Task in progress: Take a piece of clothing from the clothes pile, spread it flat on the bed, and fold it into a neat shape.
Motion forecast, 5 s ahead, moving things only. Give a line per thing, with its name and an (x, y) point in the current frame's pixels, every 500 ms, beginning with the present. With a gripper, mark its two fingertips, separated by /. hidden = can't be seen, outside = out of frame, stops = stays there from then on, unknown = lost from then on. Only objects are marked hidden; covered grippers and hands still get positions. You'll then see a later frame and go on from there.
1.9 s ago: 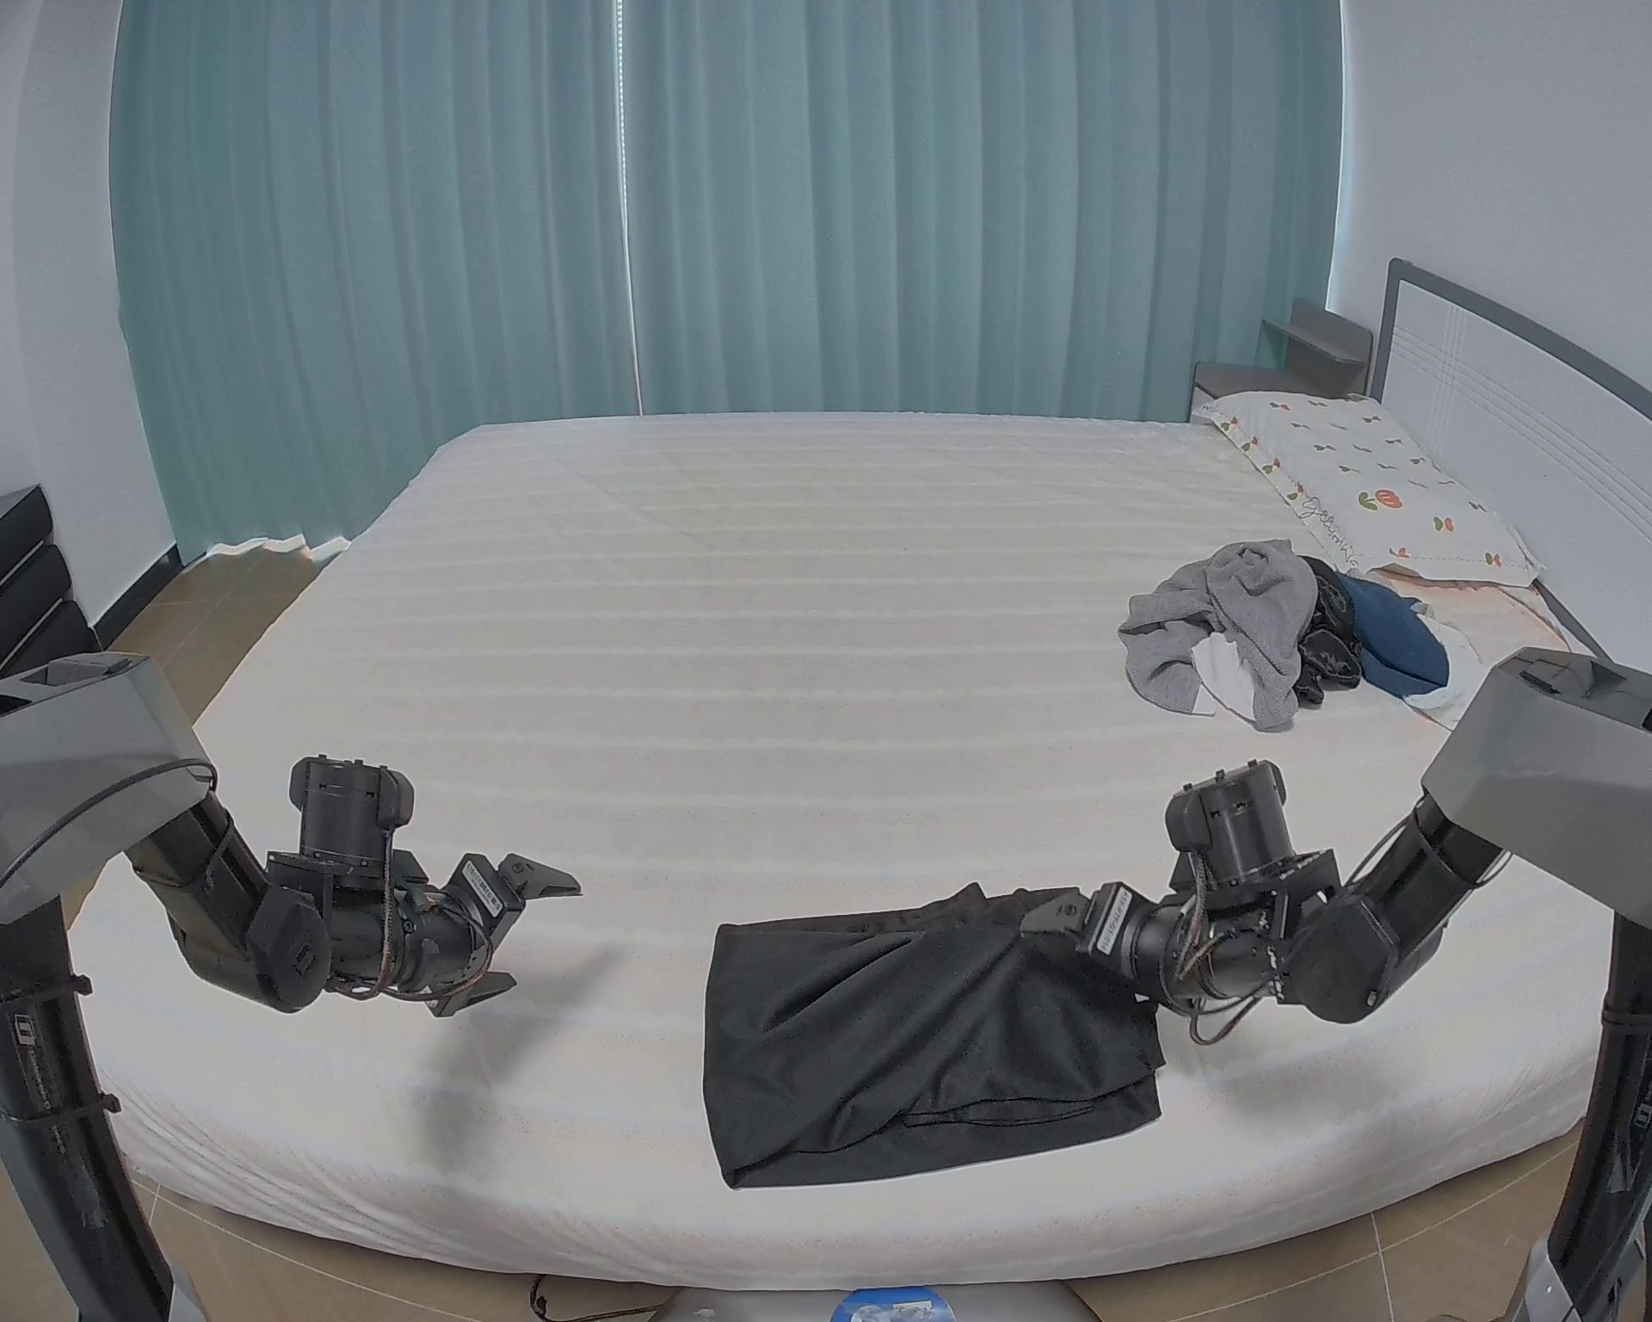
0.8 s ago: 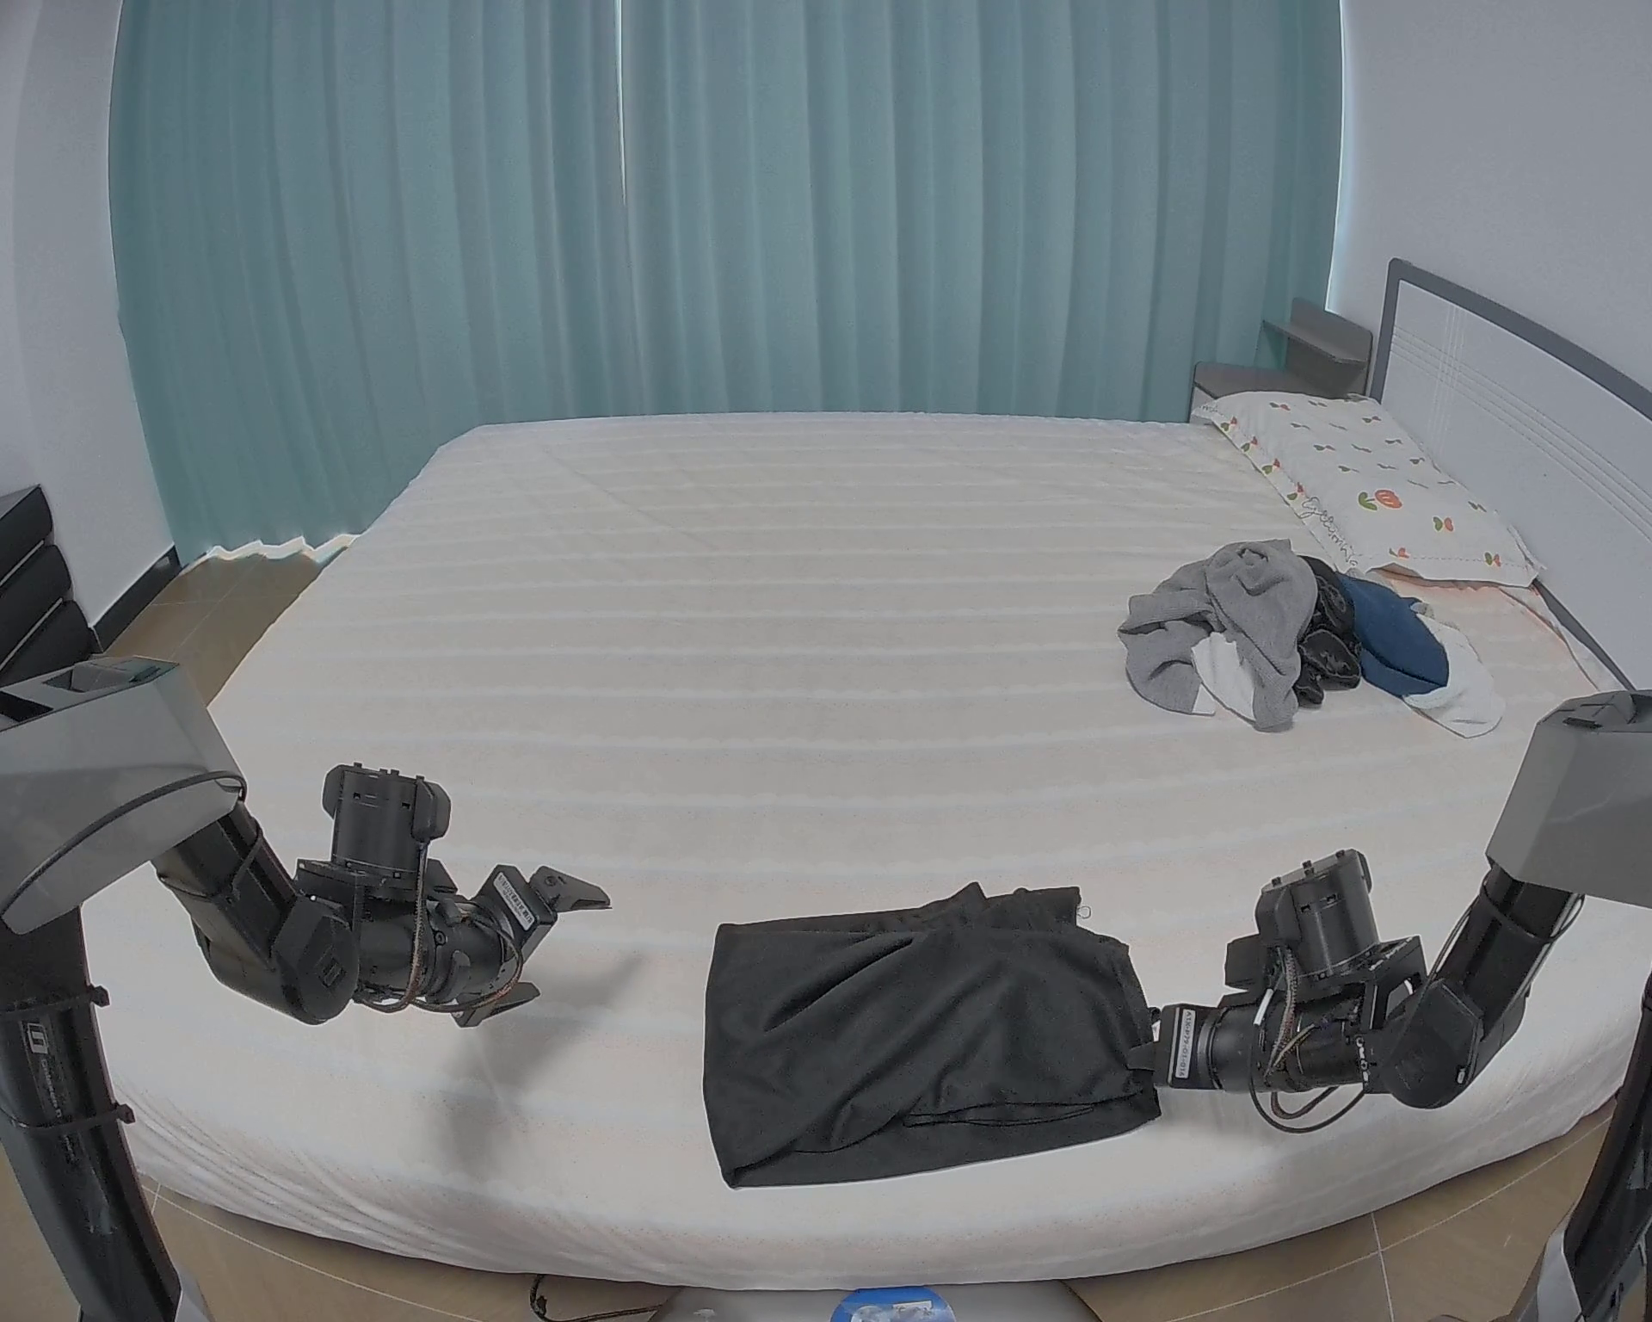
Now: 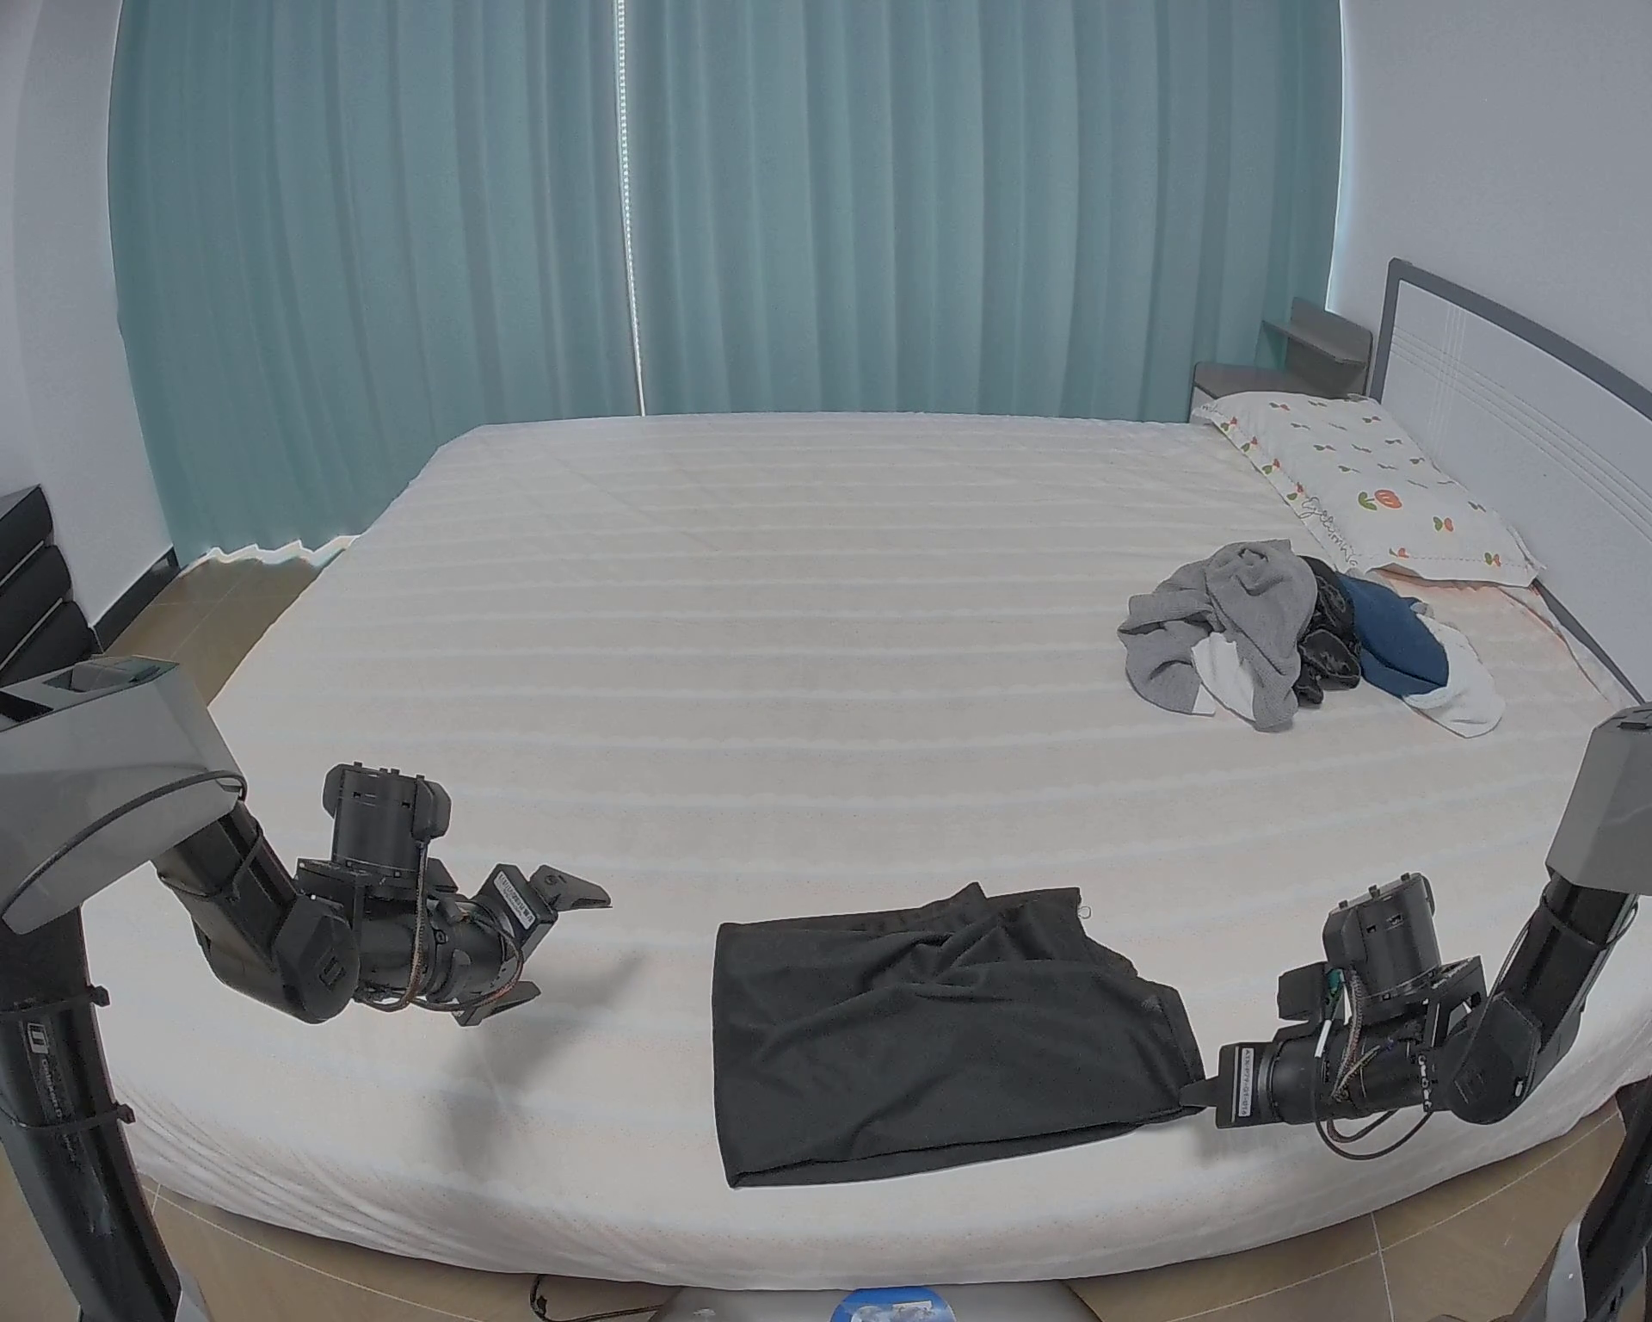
robot's left gripper: (537, 988)/(605, 902) (536, 989)/(605, 902) (536, 990)/(605, 904) (537, 991)/(606, 906) (601, 972)/(680, 892) (692, 963)/(785, 903) (723, 935)/(729, 931) (708, 925)/(713, 921) stops
robot's right gripper: (1187, 1089)/(1192, 1089) (1127, 1039)/(1219, 1041) (1060, 887)/(1148, 916) (1030, 884)/(1070, 897) (1067, 872)/(1072, 874) (1074, 868)/(1079, 870) (1075, 863)/(1080, 865) (1041, 853)/(1089, 875) (1013, 873)/(1089, 906) (1081, 877)/(1086, 880) (1050, 836)/(1128, 862)

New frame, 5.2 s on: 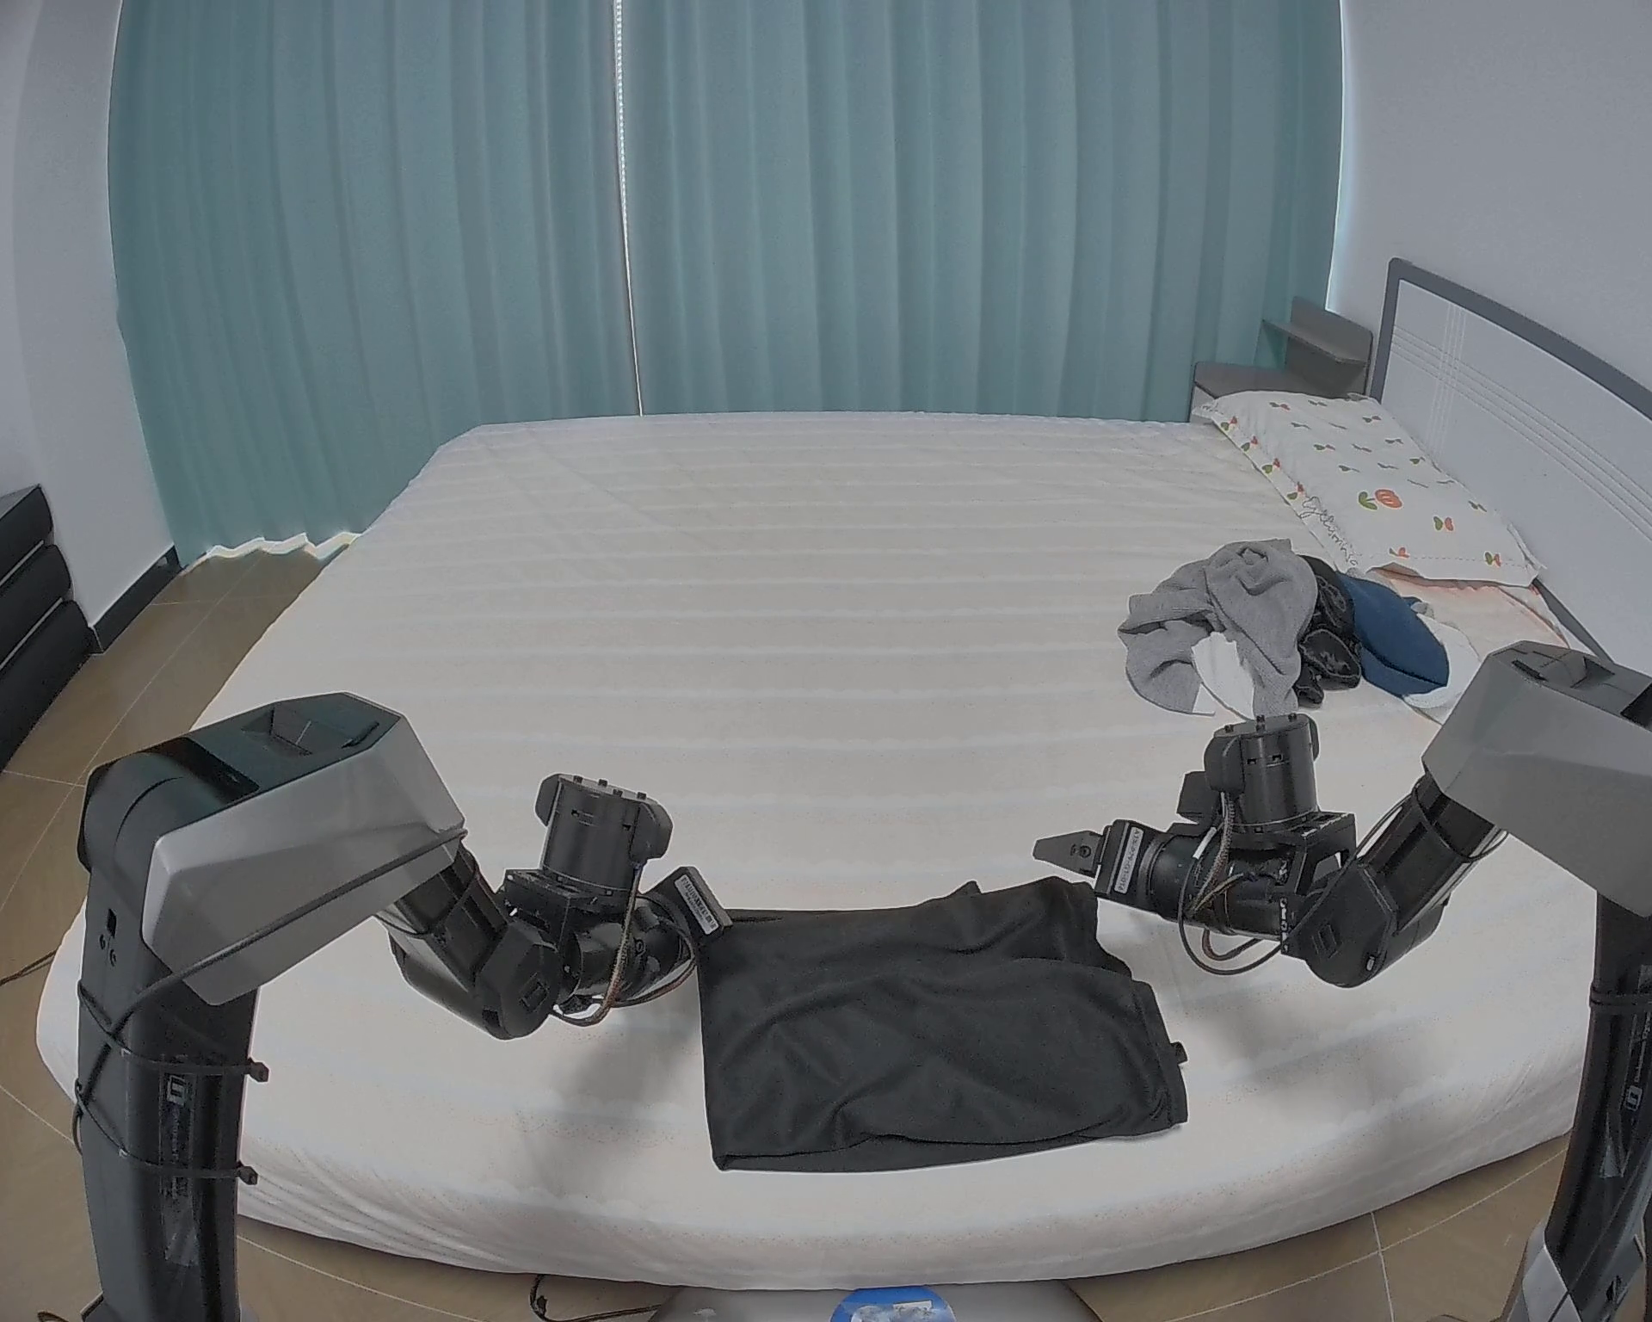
robot's right gripper: (1043, 839)/(1134, 871) (1049, 844)/(1122, 906) (1067, 843)/(1103, 891) (1102, 844)/(1105, 848) (1118, 822)/(1121, 826) (1093, 808)/(1151, 866) (1106, 930)/(1185, 969) (1097, 1006)/(1182, 1019) (1112, 1053)/(1180, 1053) (1186, 1078)/(1191, 1077) (1210, 1097)/(1214, 1096)

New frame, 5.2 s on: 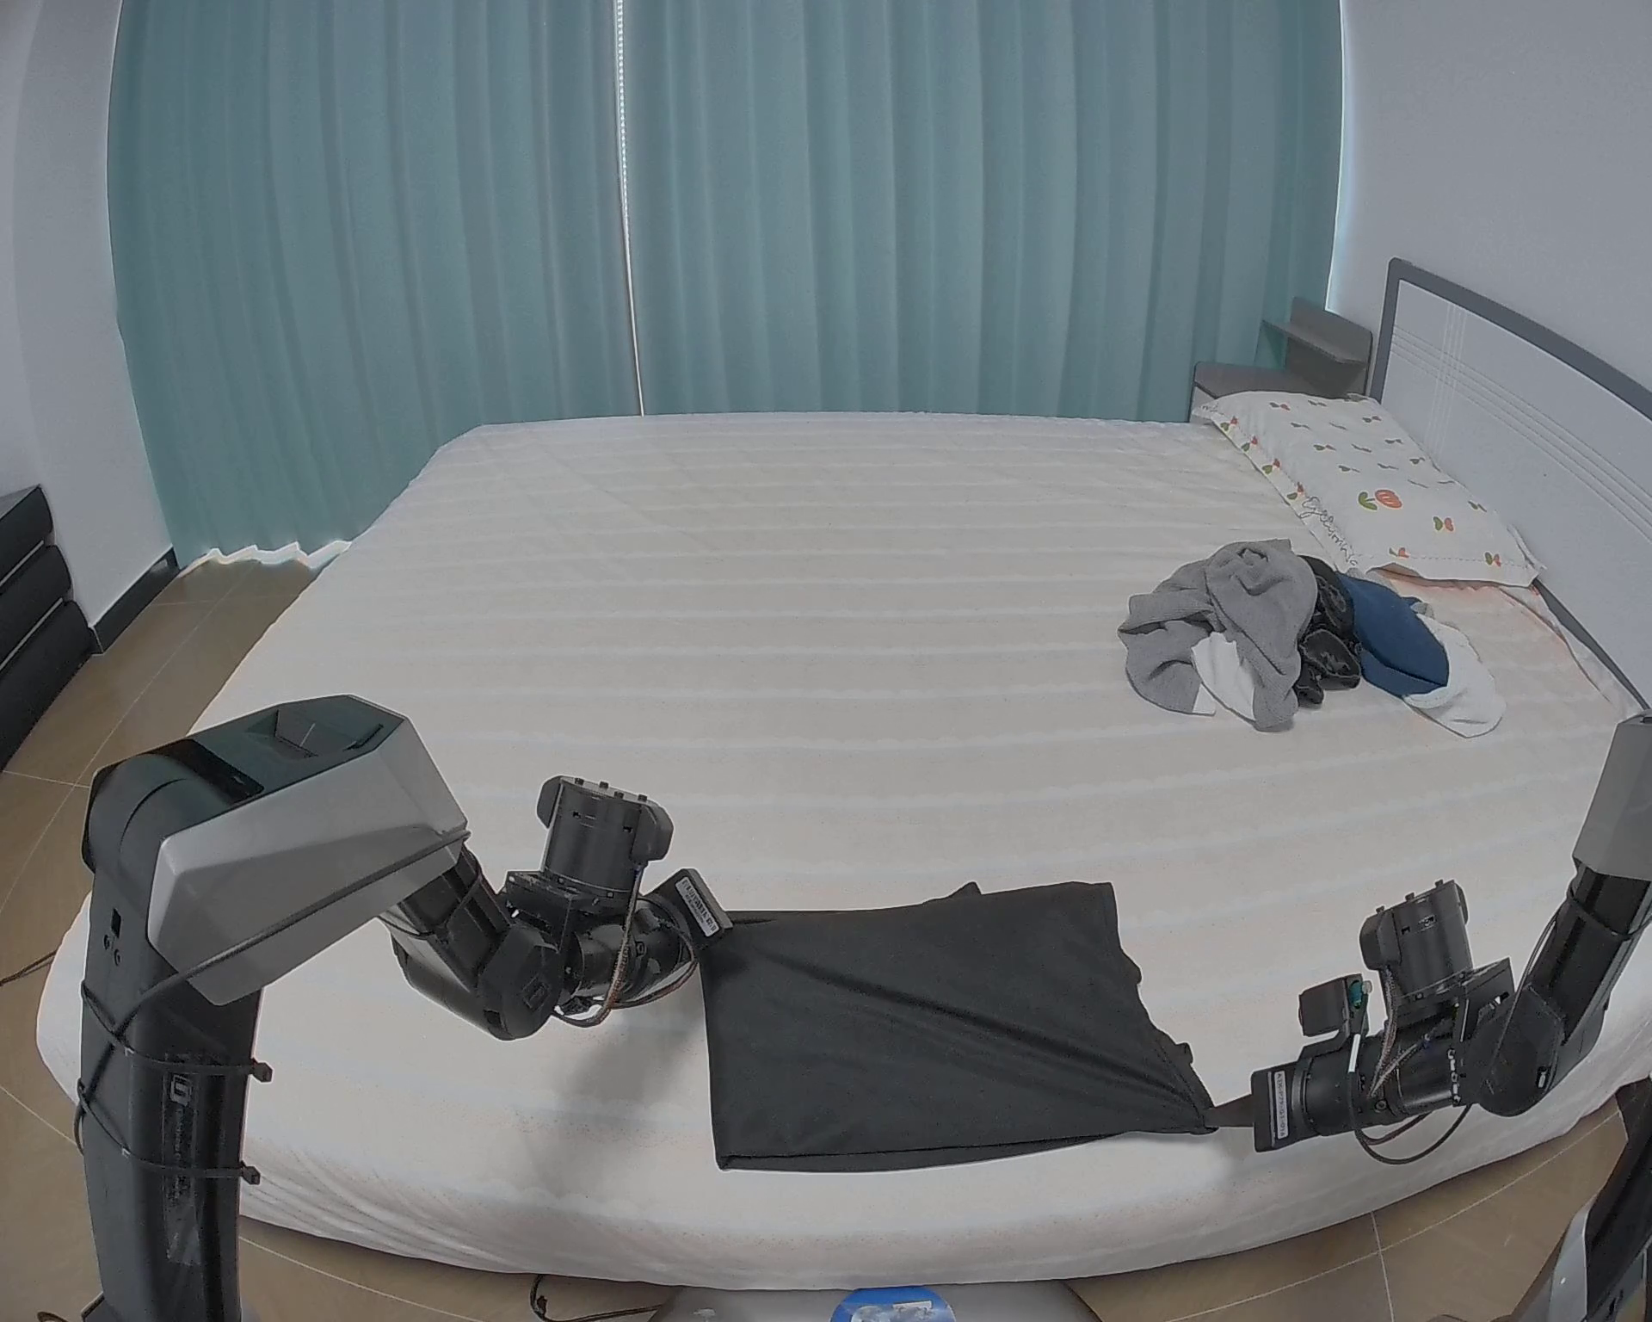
robot's left gripper: (697, 930)/(702, 926) (697, 932)/(703, 928) (697, 932)/(702, 928) (697, 931)/(703, 928) (699, 934)/(704, 930) (657, 956)/(745, 891) (653, 956)/(740, 890) (641, 959)/(728, 893) stops
robot's right gripper: (1210, 1106)/(1215, 1105) (1134, 981)/(1219, 996) (1055, 865)/(1140, 907) (1078, 876)/(1086, 880) (1092, 852)/(1097, 855) (1066, 825)/(1121, 860) (1072, 854)/(1152, 903) (1133, 1000)/(1213, 1021) (1184, 1075)/(1192, 1075) (1213, 1087)/(1218, 1087) (1166, 1010)/(1240, 1020)

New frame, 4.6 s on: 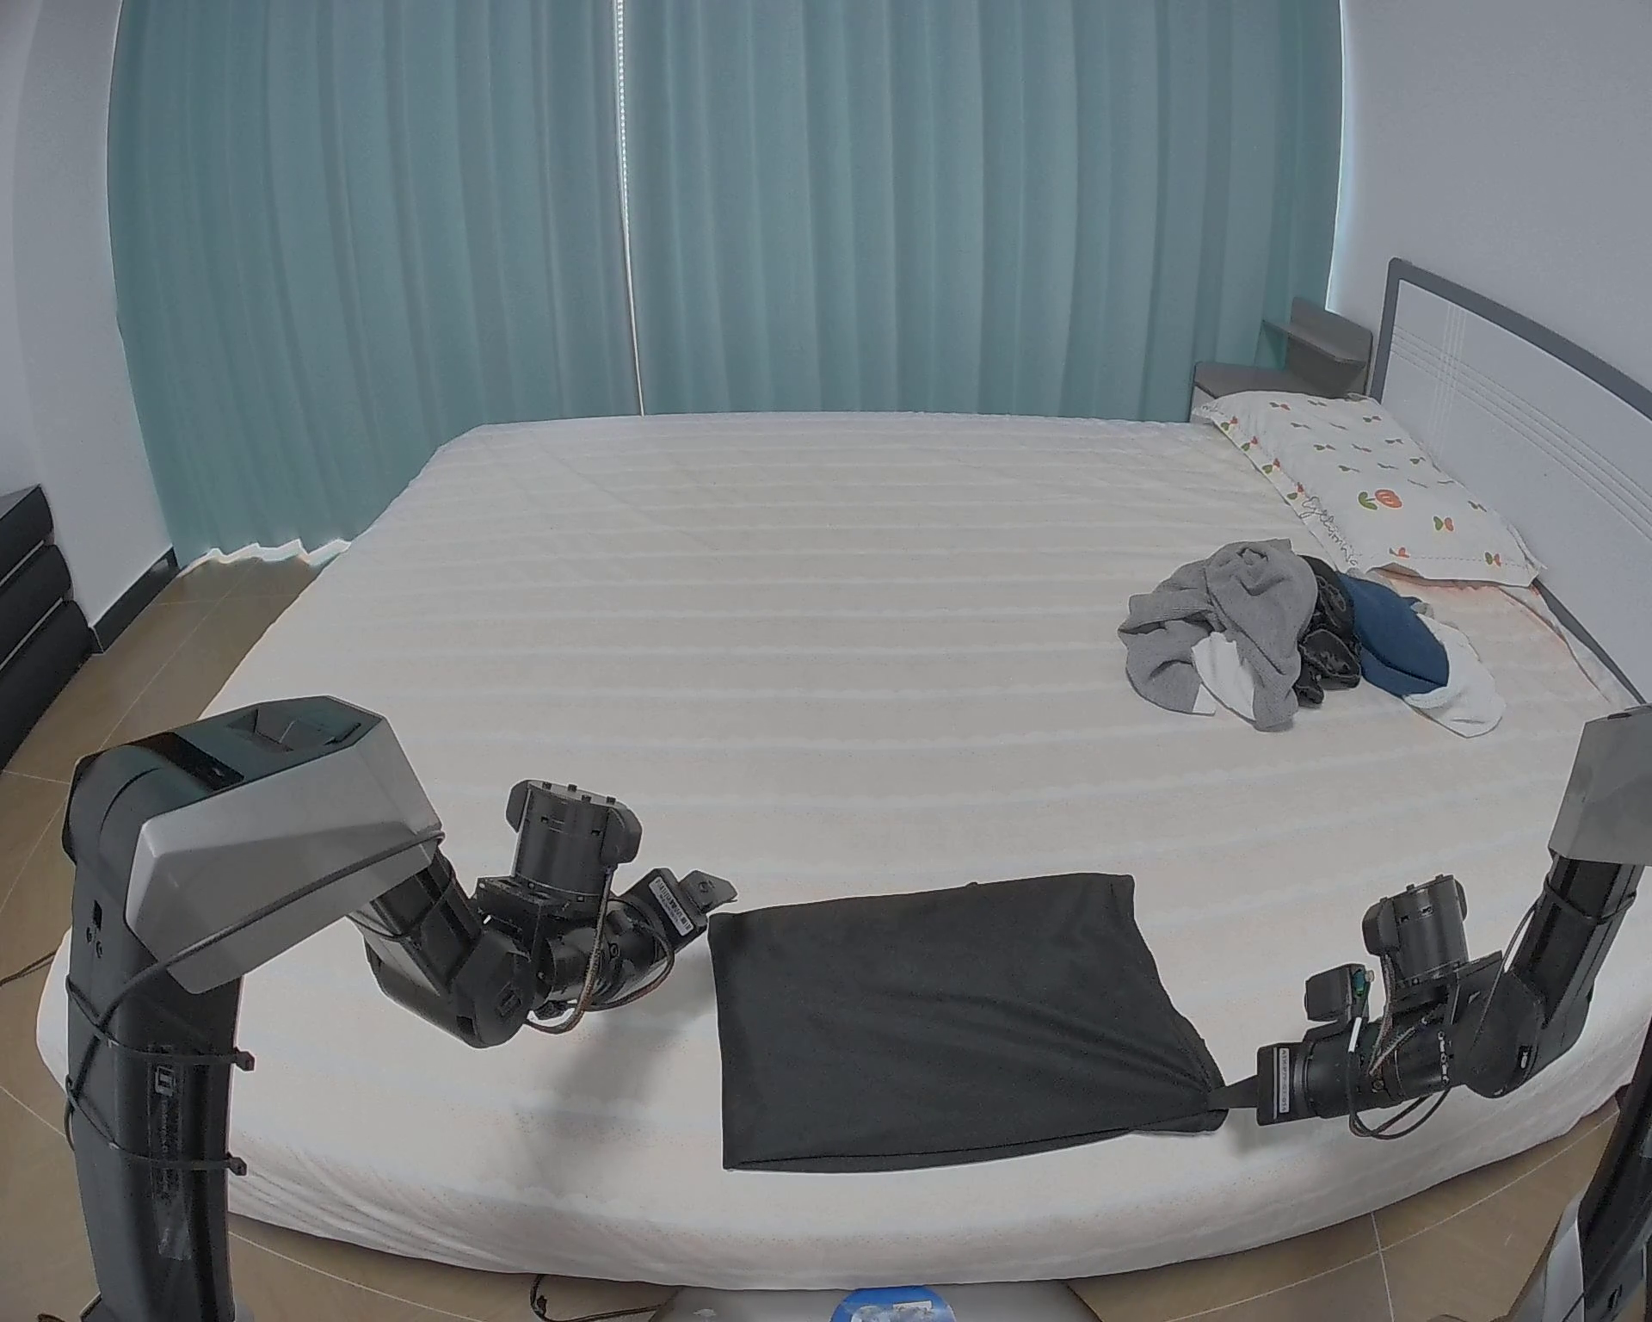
black trousers: (958, 1025) (958, 1025) (958, 1025) (958, 1021) (958, 1018) (957, 1019) (956, 1012) (953, 988) (928, 981) (904, 992) (891, 999)
robot's left gripper: (640, 961)/(727, 894) (640, 961)/(728, 895) (641, 963)/(728, 898) (641, 964)/(728, 898) (641, 964)/(728, 898) (644, 971)/(731, 906) (669, 997)/(760, 939) (691, 994)/(783, 936) (684, 974)/(773, 910) (641, 981)/(735, 931) (653, 993)/(748, 950)
robot's right gripper: (1215, 1088)/(1220, 1088) (1157, 982)/(1234, 1000) (1078, 860)/(1153, 911) (1102, 877)/(1107, 880) (1108, 859)/(1113, 863) (1099, 829)/(1169, 887) (1177, 910)/(1232, 977) (1214, 932)/(1253, 1012) (1224, 931)/(1262, 1013) stops

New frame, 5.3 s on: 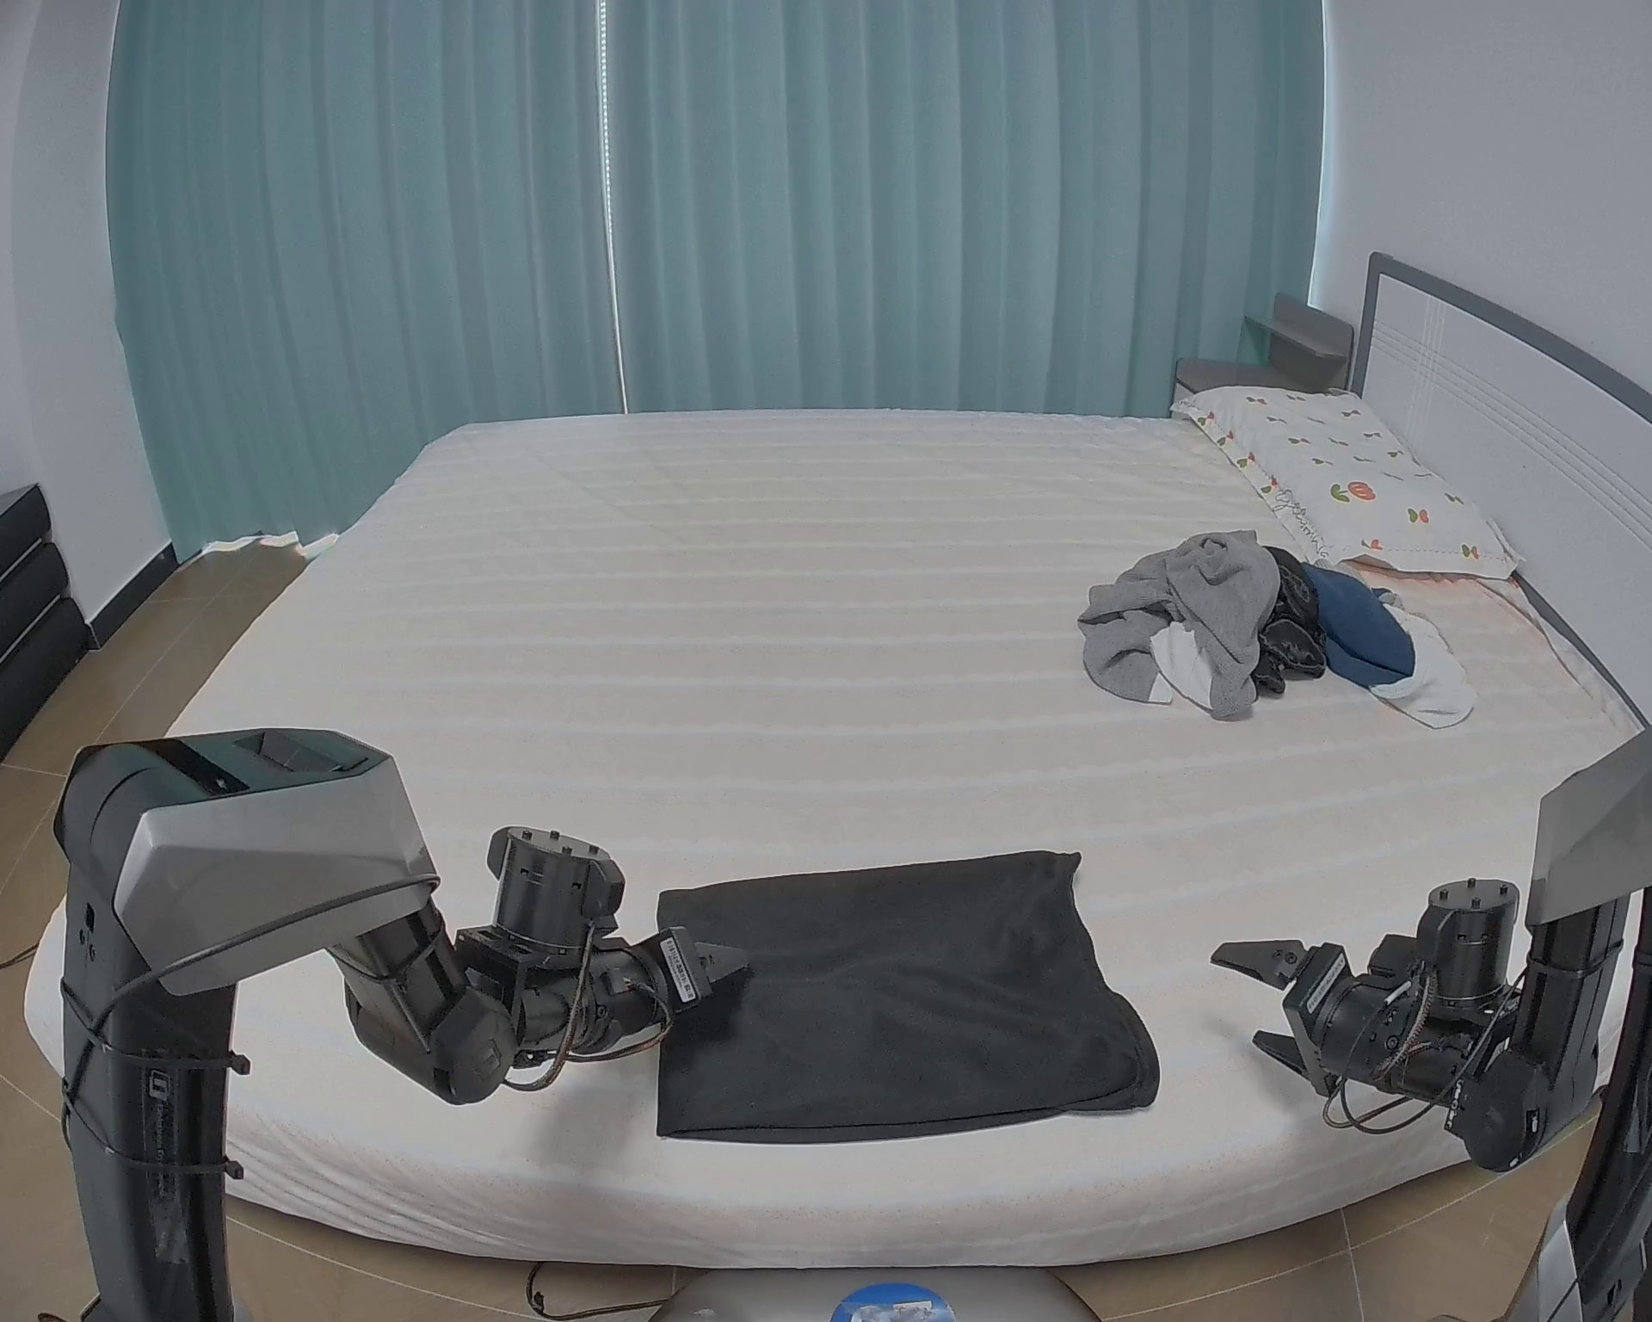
black trousers: (891, 999) (891, 1001) (891, 1003) (891, 1004) (874, 1008) (858, 1011) (857, 1024) stops
robot's left gripper: (681, 987)/(729, 966) (693, 979)/(700, 976) (687, 976)/(694, 973) (674, 968)/(681, 965) (659, 969)/(665, 965) (637, 973)/(644, 969) (631, 985)/(638, 982) (591, 1017)/(685, 962) (545, 973)/(638, 908) (398, 879)/(501, 814) (158, 796)/(273, 754)
robot's right gripper: (1223, 944)/(1260, 1025) (1224, 944)/(1261, 1026) (1228, 942)/(1264, 1025) (1227, 942)/(1264, 1025) (1226, 943)/(1261, 1028) (1225, 945)/(1260, 1029) (1224, 946)/(1259, 1031) (1223, 948)/(1258, 1032) (1173, 977)/(1222, 1048) (1246, 913)/(1320, 955) (1412, 922)/(1492, 926)

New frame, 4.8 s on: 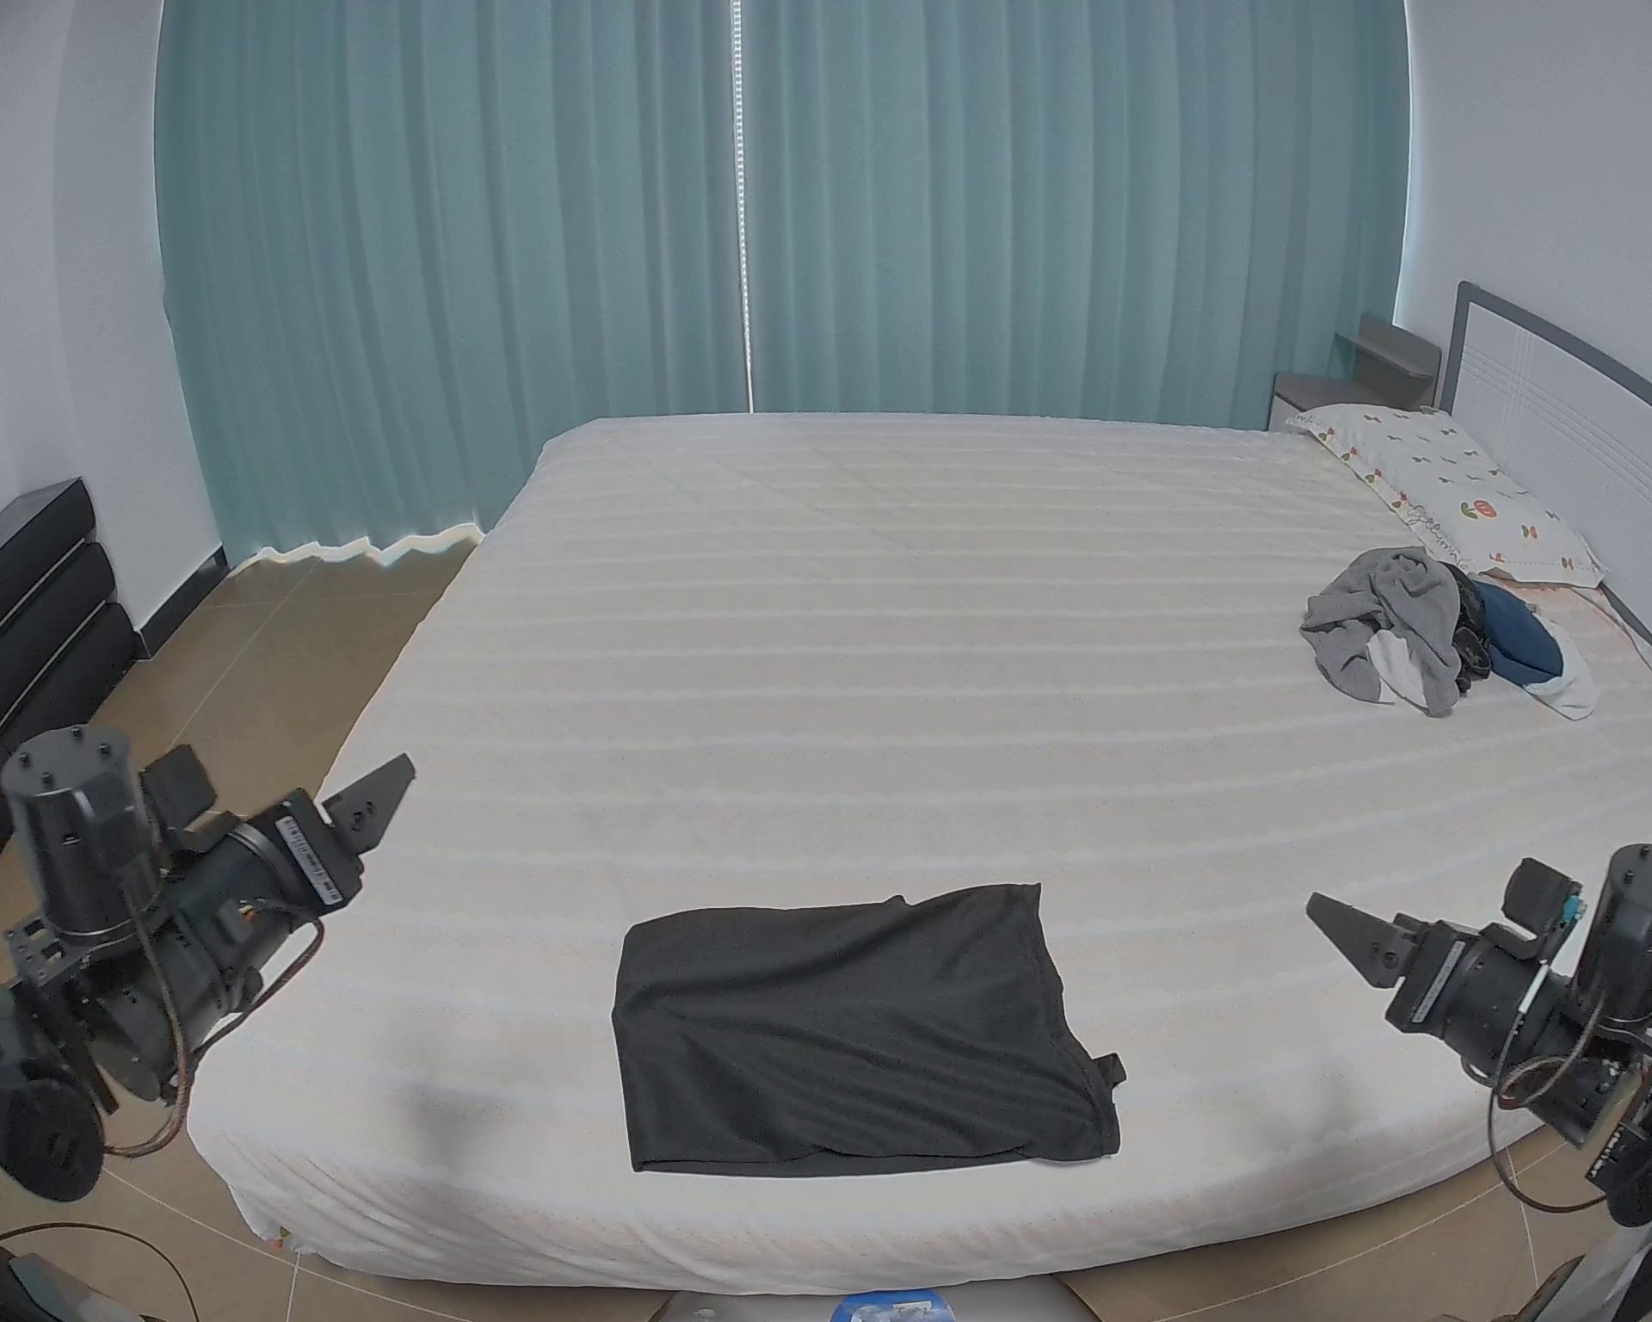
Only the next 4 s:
robot's left gripper: (263, 816)/(375, 762) (31, 853)/(138, 842) outside/(34, 999) outside/(21, 1004) (29, 1062)/(124, 1089) (2, 1079)/(99, 1089) (17, 1076)/(123, 1107) (97, 1107)/(218, 1184) unknown
robot's right gripper: (1342, 890)/(1422, 910) (1503, 985)/(1585, 961) (1568, 1104)/outside (1600, 1065)/outside (1565, 1097)/outside (1546, 1117)/(1637, 1054) stops

